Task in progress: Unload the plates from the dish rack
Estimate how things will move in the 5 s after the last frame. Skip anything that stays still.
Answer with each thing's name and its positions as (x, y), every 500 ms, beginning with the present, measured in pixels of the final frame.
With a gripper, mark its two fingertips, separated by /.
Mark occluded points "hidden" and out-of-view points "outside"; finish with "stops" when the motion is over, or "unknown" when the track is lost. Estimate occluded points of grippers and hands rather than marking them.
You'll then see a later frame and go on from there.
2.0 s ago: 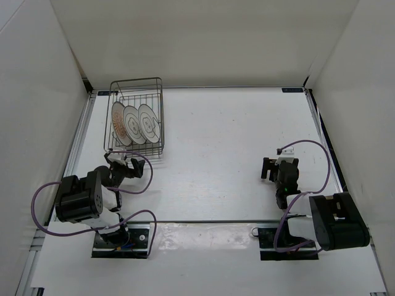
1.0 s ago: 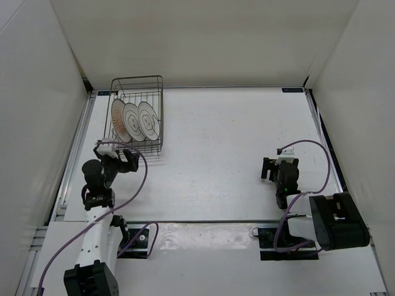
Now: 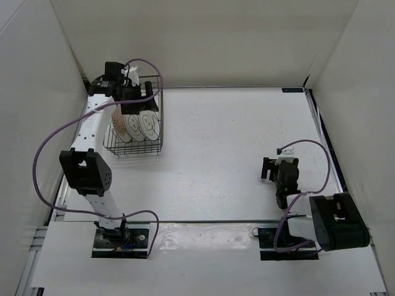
white plate with dark rim: (149, 121) (149, 121) (149, 121) (149, 121) (149, 121) (149, 121) (149, 120) (147, 118) (144, 100) (163, 71) (187, 106)
robot's left gripper: (139, 113)/(157, 109) (130, 115)/(149, 112) (127, 109)/(146, 104) (133, 118)/(152, 116) (138, 119)/(156, 116) (140, 119)/(150, 117) (140, 113)/(142, 113) (138, 111)/(139, 111) (132, 92)/(132, 92) (150, 71)/(150, 71) (188, 115)/(188, 115)
robot's right gripper: (267, 165)/(286, 166) (255, 131)/(274, 122) (251, 137)/(267, 131) (254, 139)/(271, 134) (257, 140)/(275, 133) (258, 142)/(275, 136) (259, 142)/(275, 134) (259, 142)/(275, 134) (259, 144)/(275, 136) (258, 144)/(275, 138) (260, 146)/(277, 140)

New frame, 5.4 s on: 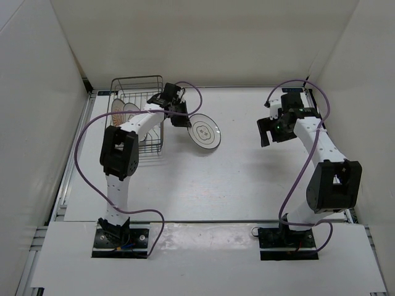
white plate with dark rim: (135, 122) (135, 122) (135, 122) (135, 122) (135, 122) (135, 122) (135, 122) (137, 121) (137, 107) (149, 73) (192, 93)
robot's left gripper: (190, 126)/(190, 126) (180, 135)/(196, 131) (172, 109)/(191, 108) (123, 89)/(144, 85) (121, 109)/(141, 106) (120, 118)/(139, 116) (124, 121)/(134, 120) (129, 118)/(131, 118) (130, 107)/(131, 107) (131, 76)/(133, 76) (186, 90)/(187, 89)
robot's right gripper: (262, 145)/(280, 140) (263, 145)/(280, 141) (260, 141)/(277, 139) (258, 134)/(273, 133) (257, 134)/(272, 134) (258, 135)/(273, 134) (259, 136)/(274, 135) (260, 139)/(275, 138) stops

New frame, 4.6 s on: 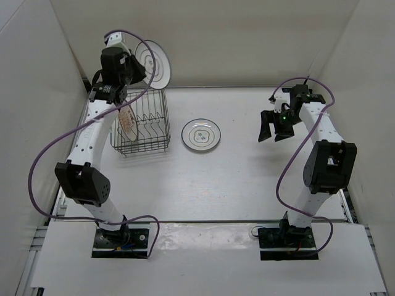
white plate with dark rim: (152, 65) (204, 102) (203, 115) (201, 129) (199, 132) (198, 135) (198, 136) (198, 136) (199, 135) (202, 134) (202, 134)
plate with orange sunburst: (127, 119) (127, 119) (127, 119) (127, 119) (127, 119) (121, 120) stops
wire dish rack: (140, 114) (140, 114) (140, 114) (140, 114) (140, 114) (133, 115) stops
robot's left gripper: (143, 69)/(145, 68) (194, 103)/(195, 103) (192, 118)/(194, 118) (191, 129)/(192, 128) (188, 133)/(194, 130) (179, 141)/(195, 136) (174, 139)/(191, 134) (176, 141)/(192, 137) (181, 141)/(196, 134) (185, 140)/(199, 132) (183, 143)/(196, 136)

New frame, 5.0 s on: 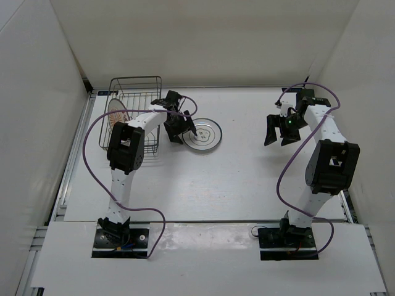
plate with orange sunburst: (119, 120) (119, 120) (119, 120) (119, 120) (119, 120) (119, 120) (119, 120) (119, 120) (119, 120) (119, 119) (115, 109)
robot's left gripper: (183, 143)/(196, 136) (185, 145)/(197, 137) (188, 142)/(201, 133) (186, 149)/(198, 141) (179, 117)/(192, 113) (130, 89)/(138, 87) (105, 102)/(118, 100) (99, 117)/(117, 113) (107, 118)/(111, 117) (107, 118)/(108, 118) (102, 107)/(103, 107)
robot's right gripper: (265, 144)/(281, 145) (264, 145)/(279, 146) (263, 146)/(278, 146) (263, 145)/(278, 146) (261, 144)/(275, 146) (258, 140)/(272, 143) stops

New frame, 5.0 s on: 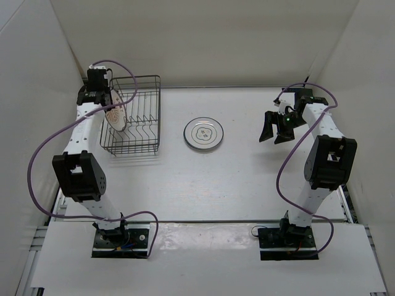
plate with orange sunburst: (115, 110) (121, 86) (164, 123) (183, 164) (185, 181) (187, 181) (186, 183) stops
robot's left gripper: (102, 107)/(103, 107) (104, 88)/(105, 88) (145, 117)/(145, 117) (167, 166)/(168, 166) (166, 178)/(167, 178) (168, 179)/(169, 179) (165, 184)/(168, 183) (162, 185)/(169, 183) (153, 182)/(165, 181) (143, 162)/(163, 163) (126, 169)/(147, 173)
robot's right gripper: (260, 141)/(274, 143) (260, 141)/(274, 143) (259, 141)/(273, 144) (259, 145)/(273, 147) (259, 149)/(273, 151) (259, 150)/(274, 152) (259, 150)/(274, 152) (259, 150)/(274, 152) (260, 150)/(275, 152) (263, 152)/(278, 154) (268, 159)/(286, 162)

